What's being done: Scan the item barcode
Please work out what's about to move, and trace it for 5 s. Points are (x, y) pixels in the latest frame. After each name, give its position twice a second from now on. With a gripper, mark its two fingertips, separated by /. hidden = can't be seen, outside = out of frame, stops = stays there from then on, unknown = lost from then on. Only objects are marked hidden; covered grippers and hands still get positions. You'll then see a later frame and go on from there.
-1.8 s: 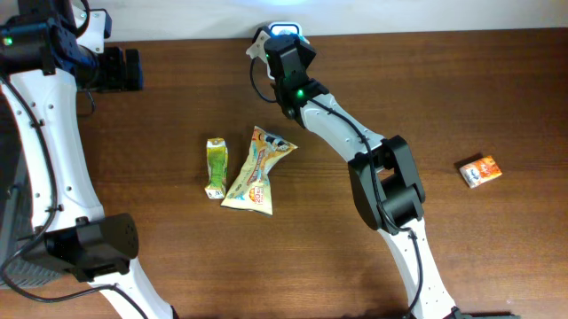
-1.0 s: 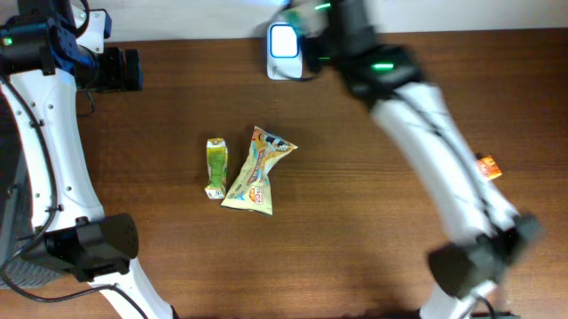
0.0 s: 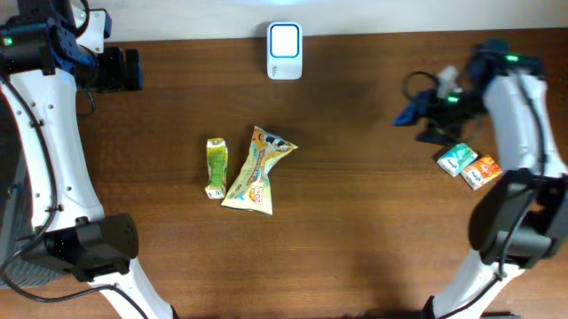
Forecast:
yellow snack bag: (257, 173) (256, 175) (338, 162) (329, 173) (303, 184) (316, 181) (313, 183) (305, 176) (300, 171) (292, 168) (292, 169)
right gripper: (396, 122)/(419, 139) (257, 177)/(264, 181) (322, 175)/(331, 174) (302, 175)/(312, 176) (262, 184)/(276, 168) (265, 194)/(281, 157) (269, 181)/(290, 164) (268, 179)/(291, 170) (266, 182)/(287, 173) (276, 179)/(290, 175) (307, 163)/(322, 164)

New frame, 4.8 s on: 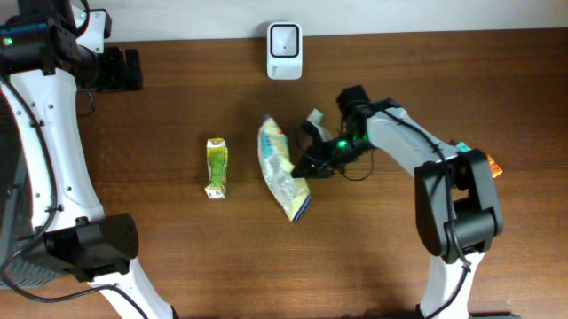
yellow snack bag: (283, 168) (305, 170) (297, 176) (297, 176) (360, 145) (362, 138) (341, 149) (332, 152) (318, 157) (304, 162) (303, 161)
right gripper: (293, 173)/(300, 175) (328, 149)/(355, 147) (299, 180)/(330, 175) (263, 208)/(291, 193) (350, 170)/(364, 171) (352, 126)/(365, 129) (319, 146)/(334, 150) (346, 152)/(380, 165) (331, 160)/(353, 169) (316, 167)/(327, 172) (322, 168)/(353, 183)

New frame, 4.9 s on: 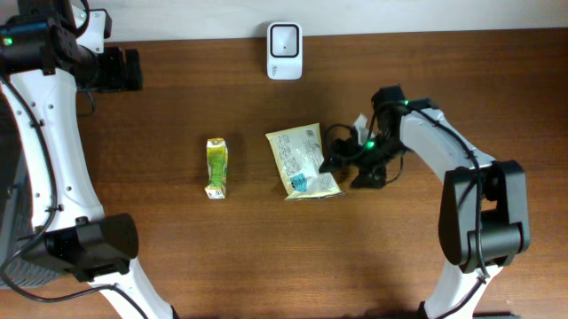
yellow snack bag: (303, 162) (309, 157) (309, 153) (294, 153) (299, 152) (304, 152) (304, 152) (299, 152) (288, 121) (308, 89) (299, 107)
right gripper: (321, 169)/(352, 185) (330, 158)/(354, 168) (327, 145)/(352, 157) (317, 152)/(333, 159) (307, 146)/(335, 143) (305, 134)/(329, 136) (306, 138)/(317, 143) (306, 147)/(312, 149) (295, 108)/(301, 111) (318, 69)/(323, 73) (303, 91)/(309, 94)

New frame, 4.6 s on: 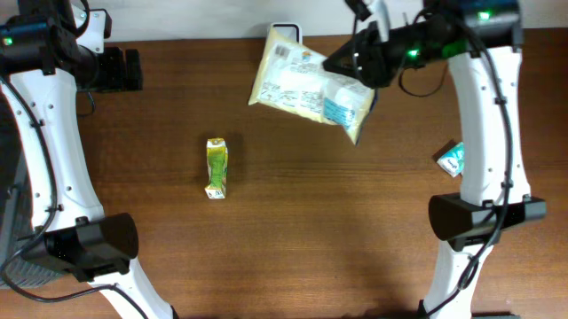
yellow snack bag: (312, 85) (297, 110) (281, 135) (270, 155) (273, 153) (275, 152) (279, 153) (305, 145) (338, 117) (319, 149) (308, 168)
right gripper: (324, 64)/(328, 68) (300, 95)/(306, 98) (275, 126)/(283, 127) (264, 146)/(276, 147) (308, 124)/(333, 128) (316, 124)/(348, 129) (285, 138)/(312, 144) (306, 133)/(315, 135) (310, 132)/(320, 126) (280, 162)/(298, 151) (274, 163)/(299, 151)

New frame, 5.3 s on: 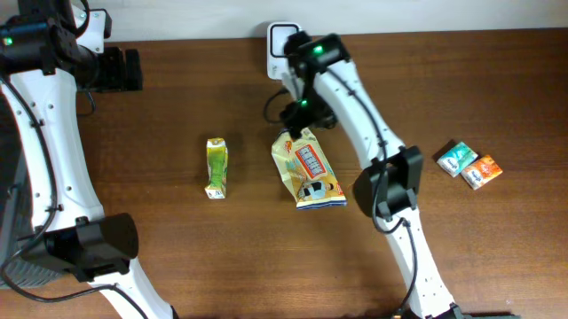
yellow snack bag: (308, 168) (302, 171) (293, 161) (289, 126) (303, 77) (297, 37) (264, 51) (256, 51) (259, 46) (274, 44) (280, 61)
right gripper: (292, 136)/(321, 127) (300, 153)/(315, 147) (301, 151)/(307, 149) (301, 116)/(307, 118) (318, 71)/(322, 74) (315, 34)/(319, 38) (279, 51)/(284, 56) (268, 54)/(273, 58) (273, 47)/(278, 52) (288, 43)/(293, 48) (293, 57)/(298, 62)

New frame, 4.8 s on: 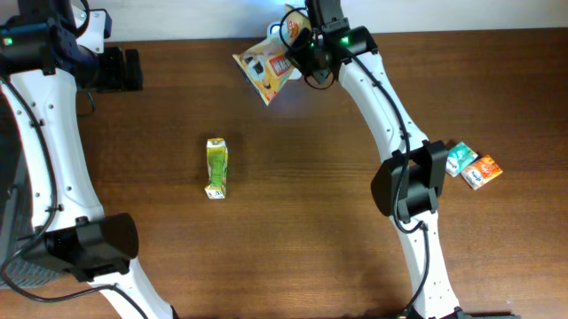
yellow snack bag: (275, 57) (287, 67) (371, 88) (452, 125) (484, 140) stops
green drink pouch: (217, 168) (217, 168) (217, 168) (217, 168) (218, 168) (226, 167) (231, 167) (237, 163) (262, 148) (284, 138) (297, 147)
right gripper: (287, 54)/(292, 58) (303, 62)/(308, 66) (353, 66)/(363, 72) (340, 76)/(366, 85) (233, 138)/(266, 136) (231, 168)/(259, 165) (229, 149)/(263, 147) (214, 175)/(250, 176) (253, 159)/(275, 160) (285, 148)/(297, 148) (293, 162)/(310, 153)

